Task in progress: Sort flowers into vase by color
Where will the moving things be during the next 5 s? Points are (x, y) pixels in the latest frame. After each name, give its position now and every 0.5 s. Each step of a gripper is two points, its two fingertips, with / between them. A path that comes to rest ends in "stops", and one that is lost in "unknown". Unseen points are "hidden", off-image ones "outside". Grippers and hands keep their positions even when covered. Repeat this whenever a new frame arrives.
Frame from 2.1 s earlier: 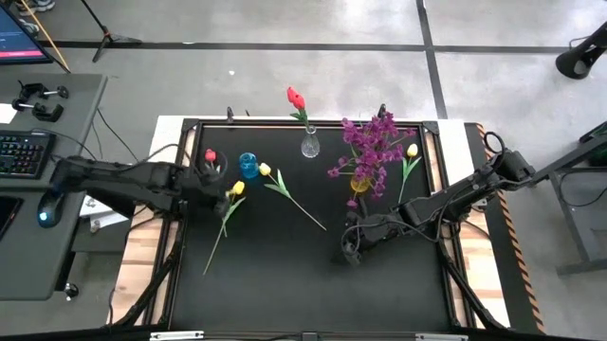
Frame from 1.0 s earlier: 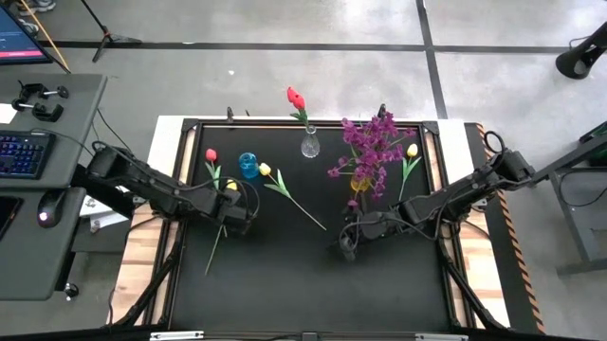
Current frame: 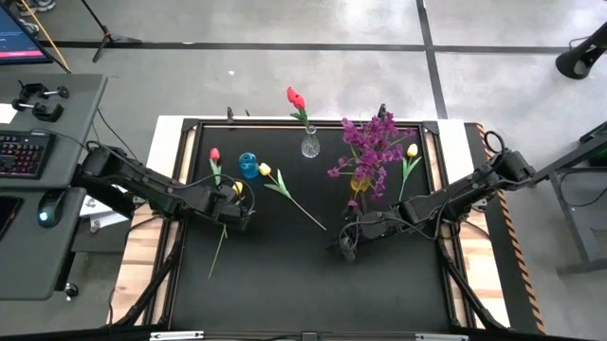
yellow tulip: (226, 227) (232, 205) (239, 182) (235, 123) (237, 116) (236, 114) (237, 121) (243, 133) (248, 136) (252, 138) (253, 138)
left gripper: (225, 224)/(229, 223) (230, 202)/(233, 200) (236, 181)/(237, 178) (237, 122)/(235, 117) (239, 114)/(236, 110) (237, 111)/(235, 108) (239, 119)/(236, 115) (245, 130)/(241, 126) (237, 132)/(233, 124) (226, 131)/(221, 119) (224, 135)/(220, 121)
right gripper: (327, 249)/(332, 235) (327, 248)/(332, 234) (327, 247)/(332, 233) (325, 239)/(331, 227) (323, 238)/(331, 225) (322, 236)/(331, 225) (322, 236)/(331, 224) (323, 237)/(331, 225) (316, 234)/(321, 220) (306, 230)/(308, 213) (293, 235)/(295, 217)

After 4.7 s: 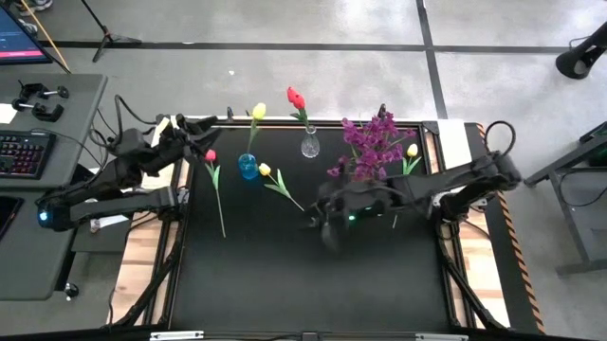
yellow tulip: (290, 197) (290, 197) (290, 197) (290, 197) (291, 197) (292, 199) (289, 208) stops
right gripper: (303, 228)/(303, 210) (286, 239)/(289, 221) (275, 216)/(283, 201) (279, 197)/(289, 187) (281, 196)/(289, 188) (283, 195)/(287, 192) (281, 201)/(285, 198) (278, 205)/(288, 198) (276, 206)/(289, 196) (277, 207)/(289, 199) (278, 205)/(283, 201)

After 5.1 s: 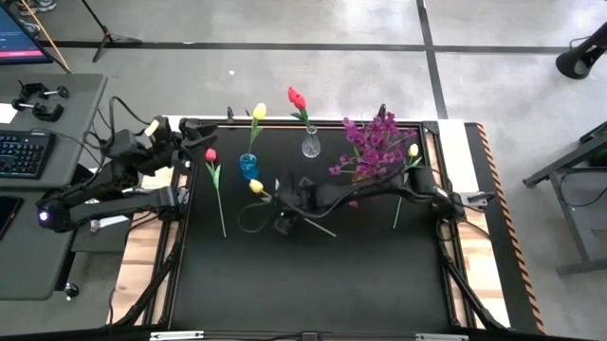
yellow tulip: (290, 208) (270, 166) (252, 134) (246, 135) (246, 138) (245, 137) (234, 132) (214, 120) (225, 119) (235, 121) (239, 129)
left gripper: (217, 136)/(217, 124) (212, 136)/(213, 122) (248, 154)/(246, 140) (254, 161)/(250, 146) (254, 159)/(251, 150) (253, 157)/(252, 153) (243, 149)/(242, 146) (223, 132)/(220, 129) (230, 129)/(228, 126) (239, 130)/(236, 126) (242, 138)/(239, 133)
right gripper: (279, 205)/(282, 201) (266, 167)/(267, 162) (251, 142)/(253, 138) (247, 148)/(248, 144) (246, 149)/(248, 145) (244, 152)/(249, 142) (253, 151)/(261, 130) (269, 139)/(279, 115) stops

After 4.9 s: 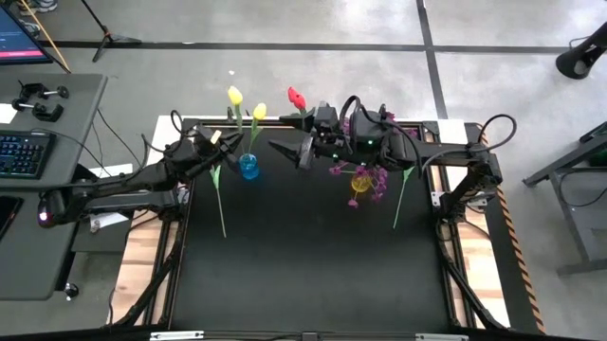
yellow vase with purple flowers: (368, 157) (368, 157) (368, 157) (368, 157) (368, 157) (368, 157) (368, 157) (365, 156) (361, 154) (357, 152) (356, 152)
left gripper: (243, 136)/(240, 133) (237, 143)/(233, 136) (227, 148)/(225, 136) (224, 146)/(223, 136) stops
right gripper: (268, 141)/(278, 118) (279, 149)/(287, 126) (300, 187)/(303, 159) (336, 240)/(335, 218) (363, 261)/(359, 242) (374, 233)/(374, 214) (385, 205)/(388, 186) (389, 195)/(396, 180) (392, 191)/(403, 180) (396, 187)/(410, 180) (398, 182)/(410, 177)

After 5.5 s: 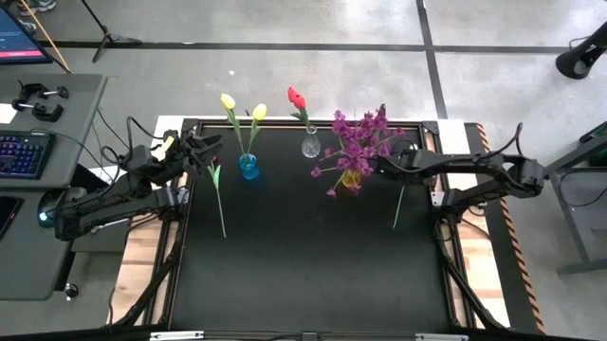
yellow tulip: (404, 185) (405, 183) (407, 182) (412, 168) (423, 114) (397, 99) (271, 172) (229, 150) (231, 127) stops
left gripper: (223, 144)/(222, 134) (223, 143)/(222, 134) (222, 143)/(221, 133) (222, 142)/(221, 133) (222, 142)/(221, 133) (222, 142)/(221, 133) (199, 134)/(202, 124) (191, 130)/(189, 119) stops
right gripper: (400, 178)/(411, 174) (403, 175)/(411, 172) (406, 173)/(412, 170) (412, 159)/(416, 157) (422, 111)/(426, 109) (396, 107)/(398, 102) (268, 176)/(269, 171) (223, 147)/(225, 143) (228, 128)/(230, 125) stops

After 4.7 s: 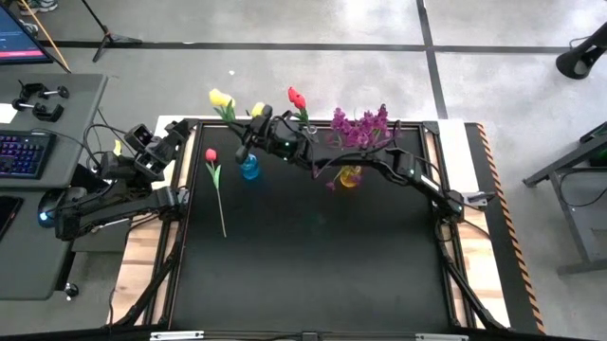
yellow tulip: (232, 124) (232, 124) (228, 150) stops
left gripper: (191, 130)/(189, 119) (191, 130)/(189, 119) (191, 130)/(189, 119) (192, 133)/(191, 122) (194, 136)/(193, 124) (209, 148)/(207, 136) (224, 184)/(225, 169) (215, 213)/(227, 199) (214, 212)/(229, 203) (217, 211)/(226, 205) (217, 211)/(222, 209)
right gripper: (230, 126)/(231, 122) (230, 127)/(232, 121) (223, 140)/(235, 126) (234, 145)/(235, 129) (245, 150)/(235, 132) (273, 160)/(261, 137) (308, 164)/(310, 137) (316, 153)/(325, 130) (317, 152)/(326, 129) (317, 155)/(325, 133) (317, 157)/(325, 135)

